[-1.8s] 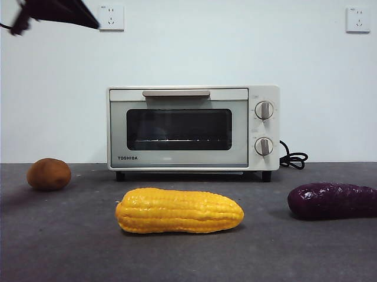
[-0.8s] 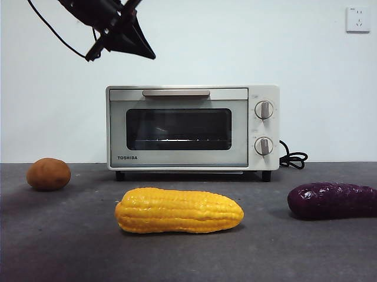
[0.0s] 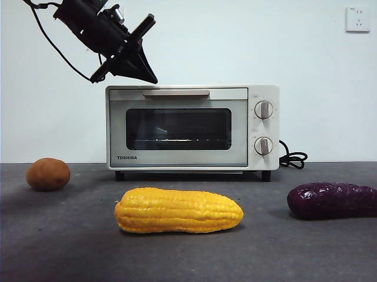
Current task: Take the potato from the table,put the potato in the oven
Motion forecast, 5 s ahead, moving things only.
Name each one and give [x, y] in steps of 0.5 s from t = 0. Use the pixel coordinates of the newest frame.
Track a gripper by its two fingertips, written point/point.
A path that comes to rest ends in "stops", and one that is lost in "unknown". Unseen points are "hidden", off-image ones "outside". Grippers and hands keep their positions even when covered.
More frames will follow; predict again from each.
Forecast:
oven door with glass window: [178, 128] [178, 128] [178, 128] [177, 131] [178, 130] [177, 132] [177, 155] [176, 168] stops
left gripper: [156, 83]/[157, 82] [155, 89]/[157, 88] [154, 91]/[156, 90] [147, 104]/[150, 103] [119, 136]/[123, 136] [118, 161]/[122, 160] [127, 164]/[131, 163] [128, 147]/[132, 146] outside outside outside

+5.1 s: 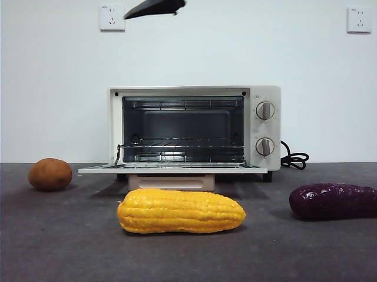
brown potato: [49, 175] [49, 175] [49, 175] [49, 175] [49, 175] [49, 175] [48, 174] [37, 172] [38, 153] [54, 115] [86, 66]
right gripper: [85, 0]/[124, 18] [46, 9]/[97, 50] [43, 64]/[93, 87] [45, 95]/[95, 108] [28, 129]/[80, 138] [18, 164]/[72, 168] [17, 163]/[71, 166] [27, 167]/[57, 169] [28, 147]/[58, 149] [44, 104]/[74, 110] [75, 50]/[105, 58]

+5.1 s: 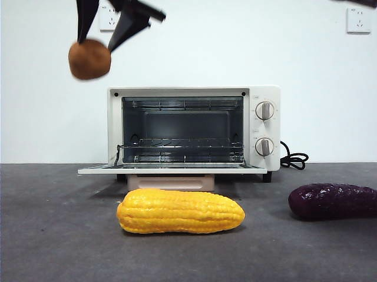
brown potato: [90, 59] hidden hidden hidden [224, 21] [189, 110] [185, 122] [185, 128] [179, 130] [175, 131] [174, 131]
right gripper: [80, 43]/[109, 52] outside outside outside outside [179, 103]/[206, 104] [177, 117]/[201, 119] [177, 125]/[199, 127] [168, 127]/[206, 131] [175, 99]/[224, 106] outside

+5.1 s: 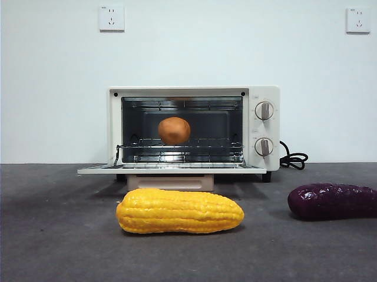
oven door with glass window: [176, 169] [176, 169] [176, 169] [176, 169] [176, 169] [176, 169] [176, 169] [176, 168] [176, 168] [176, 161] [176, 150]
left gripper: outside outside [14, 57]/[19, 56] [23, 144]/[26, 142] [30, 174]/[33, 172] [54, 178]/[57, 176] [68, 184]/[71, 181] [74, 189]/[77, 187] [81, 185]/[84, 183] [87, 176]/[89, 173] [94, 161]/[96, 159]

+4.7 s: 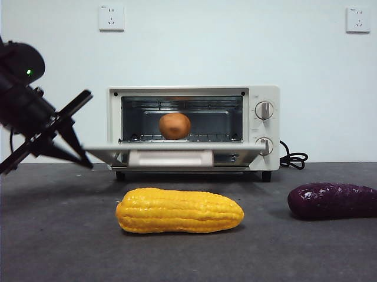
oven door with glass window: [176, 156] [176, 148] [176, 140] [177, 131] [178, 129] stops
left gripper: [90, 169]/[93, 166] [95, 158]/[98, 155] [101, 146]/[103, 144] [115, 122]/[118, 120] [115, 113]/[117, 110] [118, 105]/[120, 103] [123, 82]/[124, 80] [124, 56]/[126, 55] outside outside outside

